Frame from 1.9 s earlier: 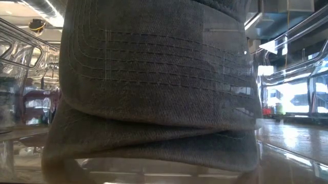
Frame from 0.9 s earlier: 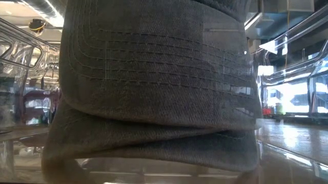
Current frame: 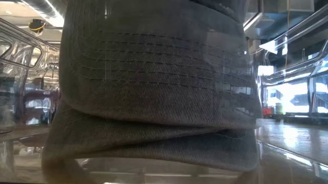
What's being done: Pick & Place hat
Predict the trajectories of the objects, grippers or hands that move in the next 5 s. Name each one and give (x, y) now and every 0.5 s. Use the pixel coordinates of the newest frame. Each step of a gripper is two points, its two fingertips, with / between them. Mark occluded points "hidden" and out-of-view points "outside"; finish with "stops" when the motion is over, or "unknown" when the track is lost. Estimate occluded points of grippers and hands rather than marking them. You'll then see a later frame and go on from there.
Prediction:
dark gray baseball cap: hidden (202, 32) (202, 45) (198, 54) (202, 56) (207, 58) stops
black robot gripper: outside outside outside outside (90, 33)/(105, 23) (79, 39)/(96, 26) (68, 43)/(86, 30) (62, 43)/(79, 32) (59, 43)/(77, 33) outside outside

